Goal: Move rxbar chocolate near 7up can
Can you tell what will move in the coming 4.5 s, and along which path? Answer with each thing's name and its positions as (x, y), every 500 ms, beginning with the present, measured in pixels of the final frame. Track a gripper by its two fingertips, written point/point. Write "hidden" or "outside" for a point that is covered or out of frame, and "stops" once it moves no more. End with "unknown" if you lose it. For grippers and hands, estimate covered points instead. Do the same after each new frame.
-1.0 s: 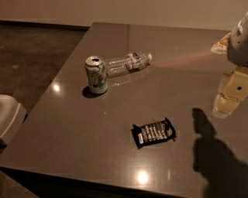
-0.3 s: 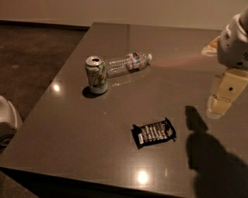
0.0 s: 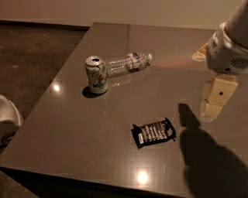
black rxbar chocolate bar: (154, 133) (154, 133) (154, 133) (154, 133) (154, 133) (153, 132) (152, 130) (149, 131) (145, 133) (147, 140)
robot gripper: (193, 59)/(205, 120) (180, 69)/(196, 129) (170, 82)/(191, 141) (164, 89)/(186, 148) (158, 94)/(181, 152) (155, 102)/(174, 150) (157, 117)/(163, 136) (154, 118)/(158, 131) (150, 118)/(152, 124) (133, 110)/(135, 114)

